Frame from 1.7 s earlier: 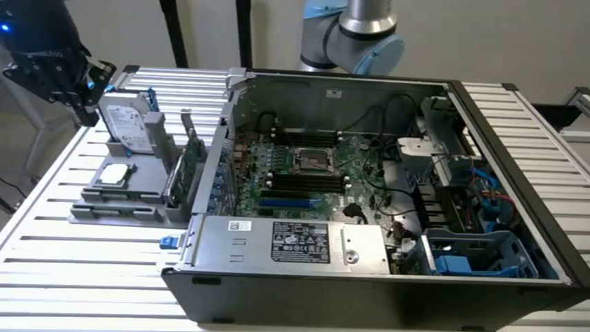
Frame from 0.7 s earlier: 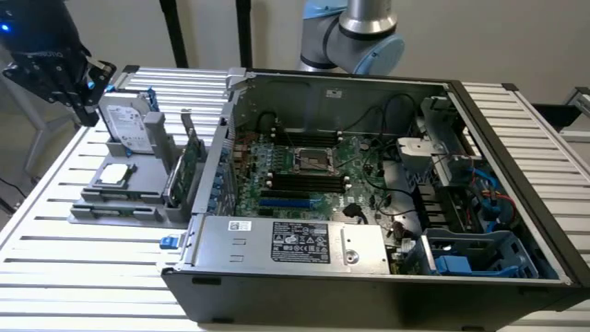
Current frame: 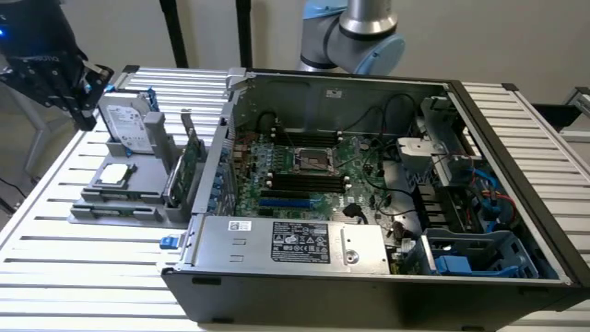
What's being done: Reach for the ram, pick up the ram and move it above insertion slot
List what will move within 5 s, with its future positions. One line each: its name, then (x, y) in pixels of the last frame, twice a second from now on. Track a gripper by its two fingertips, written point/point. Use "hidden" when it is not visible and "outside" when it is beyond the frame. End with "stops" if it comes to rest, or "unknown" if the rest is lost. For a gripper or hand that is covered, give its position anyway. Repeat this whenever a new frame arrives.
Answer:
black robot gripper: (87, 129)/(93, 124) (84, 138)/(91, 132) (82, 144)/(90, 138) (83, 146)/(90, 139) (84, 147)/(90, 140) stops

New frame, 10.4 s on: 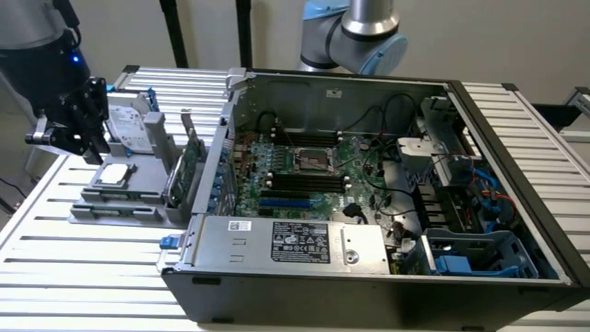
black robot gripper: (94, 164)/(106, 152) (98, 169)/(109, 157) (100, 173)/(110, 162) (102, 177)/(112, 165) (103, 181)/(113, 169) (104, 185)/(113, 173) (105, 189)/(114, 177) (106, 193)/(116, 181) (107, 196)/(117, 185) (109, 199)/(118, 188) (110, 202)/(119, 191)

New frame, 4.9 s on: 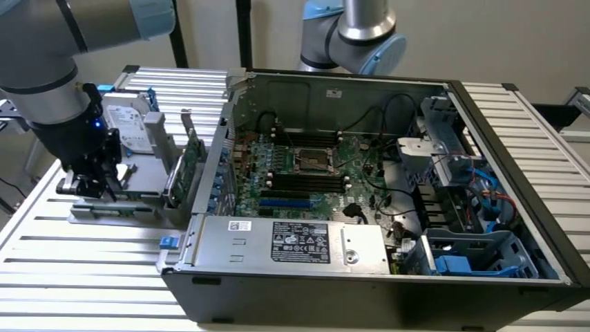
black robot gripper: (110, 201)/(119, 191) (111, 205)/(119, 194) (112, 209)/(121, 197) (114, 213)/(122, 200) (115, 214)/(122, 202) (115, 215)/(123, 203) (116, 214)/(122, 204) (117, 213)/(122, 205) (117, 212)/(121, 206) stops

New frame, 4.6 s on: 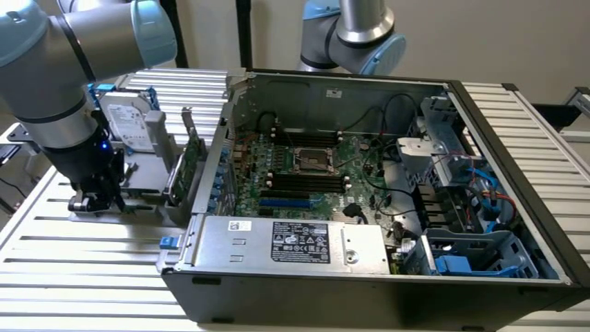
green RAM stick: (114, 209) (113, 205) (112, 201) (110, 197) (109, 193) (107, 182) (108, 172) (110, 162) (115, 152) (123, 143) (132, 135)
black robot gripper: (118, 211)/(121, 207) (116, 207)/(119, 202) (113, 203)/(117, 198) (111, 199)/(115, 193) (109, 195)/(112, 189) (108, 184)/(111, 178) (109, 174)/(113, 169) (112, 164)/(116, 158) (118, 154)/(122, 148) (127, 145)/(131, 139) (137, 137)/(140, 131)

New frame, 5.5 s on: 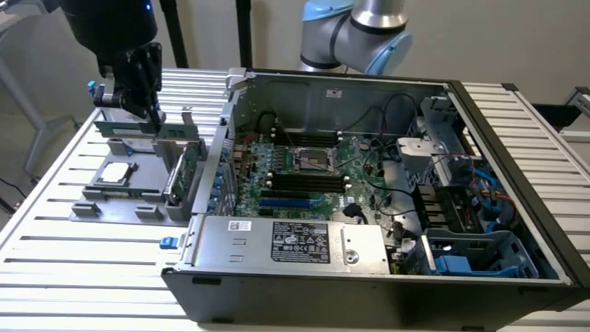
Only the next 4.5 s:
green RAM stick: (147, 130) (161, 129) (180, 128) (194, 128) (211, 127) (230, 127) (250, 127) (265, 126) (284, 125) (295, 124)
black robot gripper: (151, 133)/(155, 127) (165, 131)/(168, 126) (183, 130)/(186, 124) (197, 130)/(200, 124) (215, 130)/(216, 124) (232, 130)/(234, 124) (254, 130)/(254, 124) (268, 130)/(269, 124) (288, 128)/(289, 122) (300, 127)/(301, 121)

